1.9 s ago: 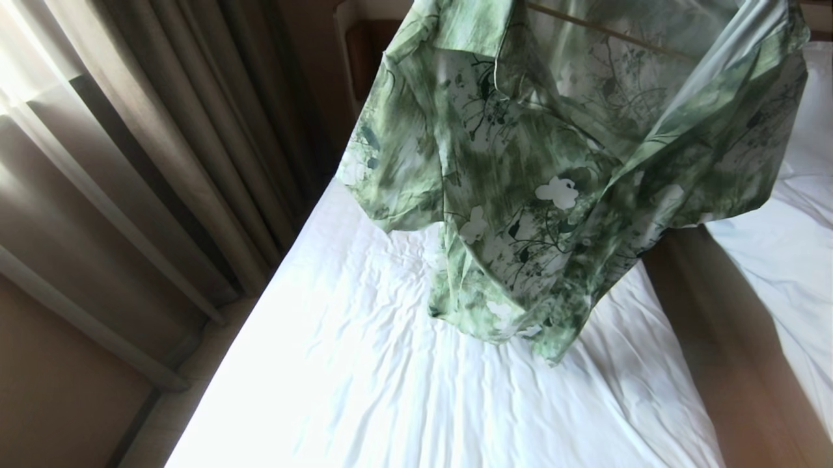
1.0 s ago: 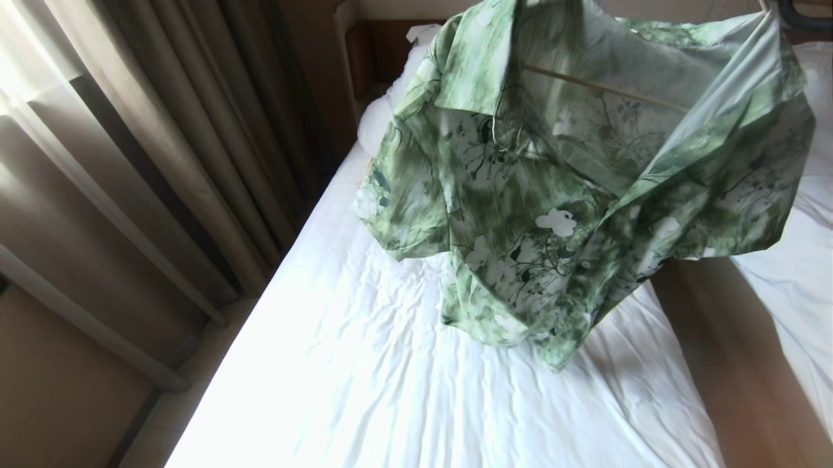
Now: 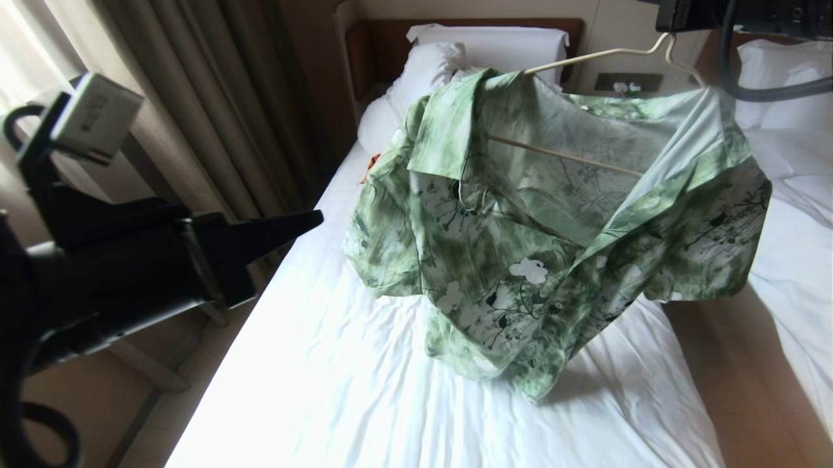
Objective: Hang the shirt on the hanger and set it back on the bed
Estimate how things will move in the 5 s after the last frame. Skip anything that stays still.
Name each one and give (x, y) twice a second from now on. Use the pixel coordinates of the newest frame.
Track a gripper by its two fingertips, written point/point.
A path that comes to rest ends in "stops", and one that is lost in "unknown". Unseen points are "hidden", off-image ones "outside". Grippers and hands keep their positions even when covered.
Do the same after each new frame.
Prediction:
green floral shirt: (549, 218) (550, 225) (551, 231) (552, 237) (551, 232) (542, 217) (547, 211) (552, 223) (554, 236) (556, 243) (552, 219)
cream wire hanger: (601, 109) (595, 119) (588, 129) (583, 136) (583, 133) (584, 128) (586, 130) (591, 133) (595, 131) (596, 122) (594, 89)
robot's left gripper: (315, 218)/(316, 218) (407, 232)/(424, 233) (434, 207)/(485, 206) (448, 189)/(485, 189) (446, 172)/(449, 172) (402, 91)/(405, 90) (439, 59)/(442, 58) (470, 82)/(473, 82) (467, 90)/(494, 90) (445, 109)/(522, 111) (359, 188)/(404, 193)
robot's right gripper: outside (601, 19)/(607, 18) (600, 22)/(606, 21) (604, 25)/(609, 24) (610, 19)/(616, 19) (609, 13)/(615, 12) (607, 14)/(613, 13) (606, 12)/(612, 11) (606, 12)/(611, 11) outside outside

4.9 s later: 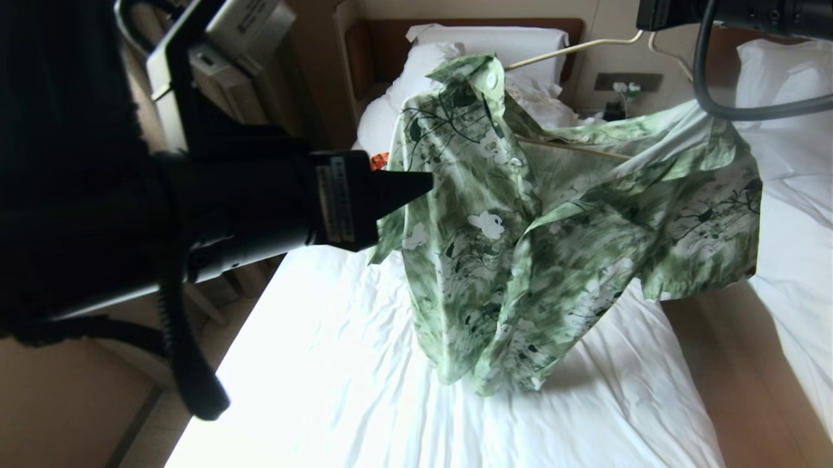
green floral shirt: (552, 226) (552, 175) (557, 163) (564, 159) (570, 159) (572, 158) (564, 178) (542, 221) (512, 253) (508, 263) (511, 265)
cream wire hanger: (594, 96) (594, 45) (603, 23) (610, 13) (617, 9) (617, 11) (601, 38) (577, 94) (532, 143) (521, 159) (526, 163)
robot's left gripper: (375, 176)/(427, 182) (248, 250)/(249, 250) (156, 304)/(157, 303) (84, 320)/(85, 319) (64, 329)/(65, 328) (65, 326)/(66, 325) (89, 252)/(90, 251) (272, 186)/(273, 185) (399, 178)/(413, 176) (415, 175)/(470, 170) (422, 176)/(467, 174)
robot's right gripper: outside outside outside outside outside outside outside outside (543, 37)/(548, 36) (533, 59)/(538, 57) (538, 63)/(543, 61)

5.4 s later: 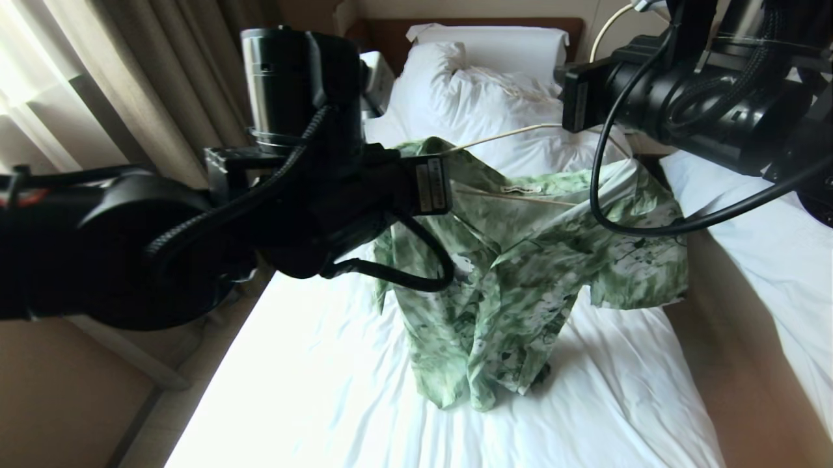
green floral shirt: (513, 263) (490, 246) (478, 243) (496, 265) (524, 278) (520, 298) (509, 361) (513, 369) stops
cream wire hanger: (534, 161) (532, 155) (527, 156) (519, 171) (512, 186) (493, 211) (473, 257) (521, 327) (508, 351) (505, 358) (505, 358)
robot's left gripper: (421, 172)/(422, 172) (295, 175)/(297, 175) (280, 185)/(284, 185) (255, 224)/(300, 224) (207, 274)/(263, 274) (154, 333)/(155, 333) (93, 352)/(94, 351) (60, 377)/(62, 377) (34, 385)/(36, 385) (31, 398)/(33, 398) (12, 423)/(13, 423)
robot's right gripper: (547, 61)/(552, 59) (555, 50)/(561, 48) (544, 58)/(550, 57) (529, 76)/(534, 74) (508, 96)/(513, 94) (494, 130)/(498, 129) (493, 189)/(497, 189) (502, 260)/(506, 258) (496, 298)/(513, 292) (519, 334)/(546, 321) (572, 302)/(573, 302)

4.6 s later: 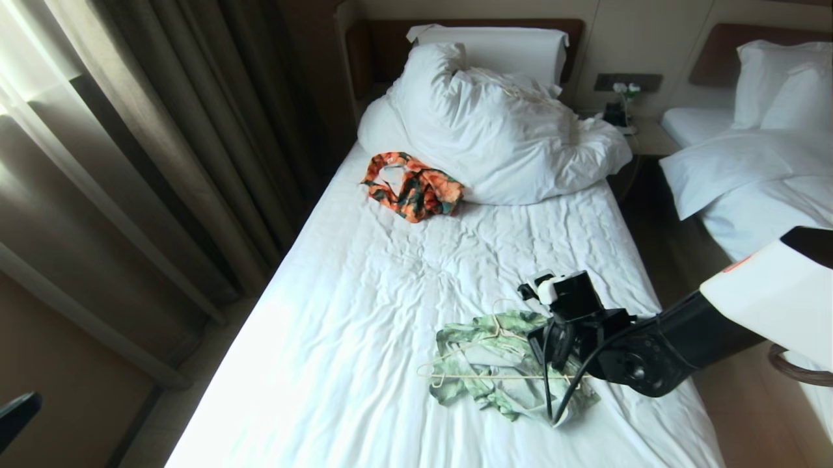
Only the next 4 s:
robot's left gripper: (28, 401)/(30, 401) (6, 438)/(8, 438) outside outside stops
robot's right gripper: (527, 331)/(550, 320) (587, 291)/(588, 290) (810, 236)/(812, 236) outside outside outside outside stops

